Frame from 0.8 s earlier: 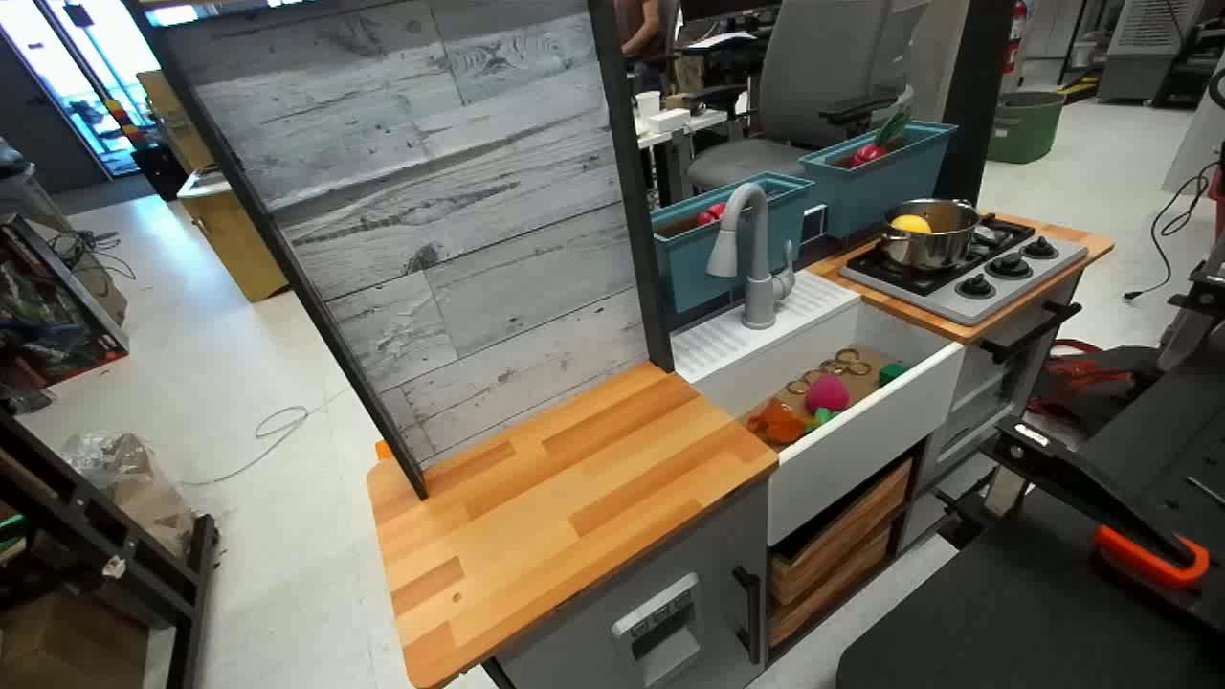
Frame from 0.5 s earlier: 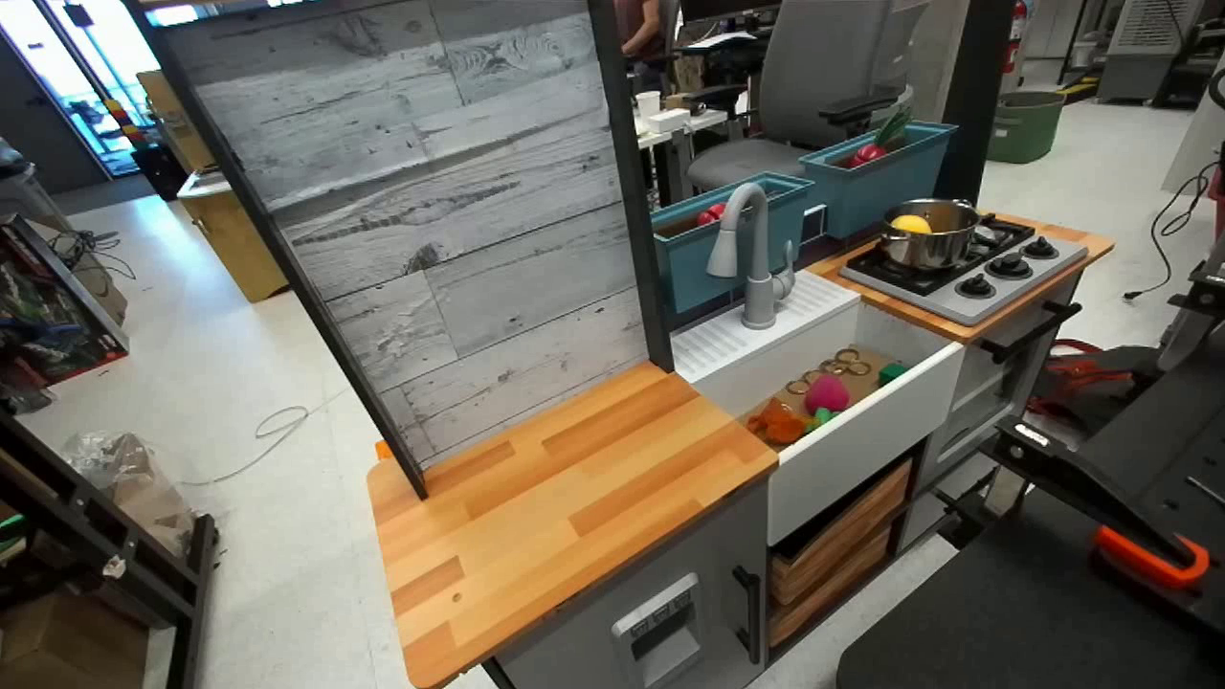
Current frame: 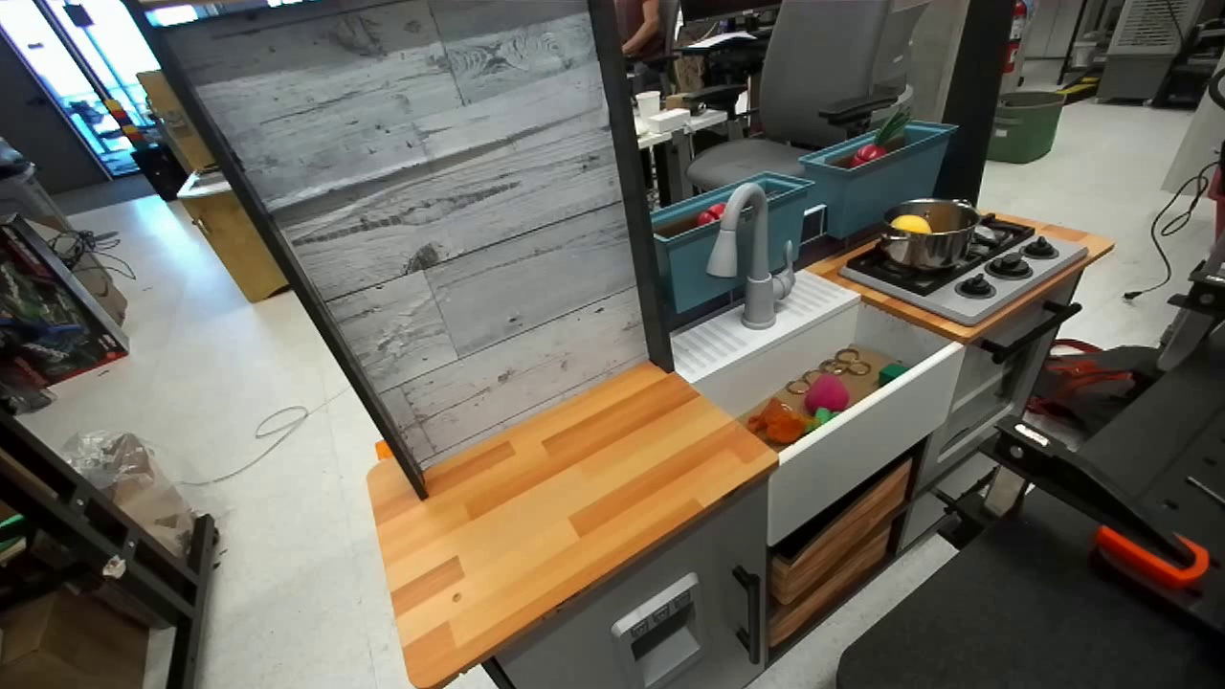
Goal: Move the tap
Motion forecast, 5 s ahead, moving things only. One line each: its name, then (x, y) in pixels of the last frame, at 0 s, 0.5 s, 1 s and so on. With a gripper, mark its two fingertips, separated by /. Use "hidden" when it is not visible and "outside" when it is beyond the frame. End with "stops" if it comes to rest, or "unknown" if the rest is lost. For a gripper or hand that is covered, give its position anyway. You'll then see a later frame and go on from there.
grey toy tap: (750, 256) (750, 256) (750, 256) (750, 256) (750, 256) (750, 256) (750, 256) (752, 256) (760, 256) (772, 256) (775, 256)
gripper: outside outside outside (1003, 60)/(908, 79) (870, 156)/(790, 171) (808, 213)/(739, 229) (771, 235)/(704, 250) (773, 233)/(709, 249) (793, 238)/(728, 252) (855, 228)/(785, 247) (871, 213)/(800, 235)

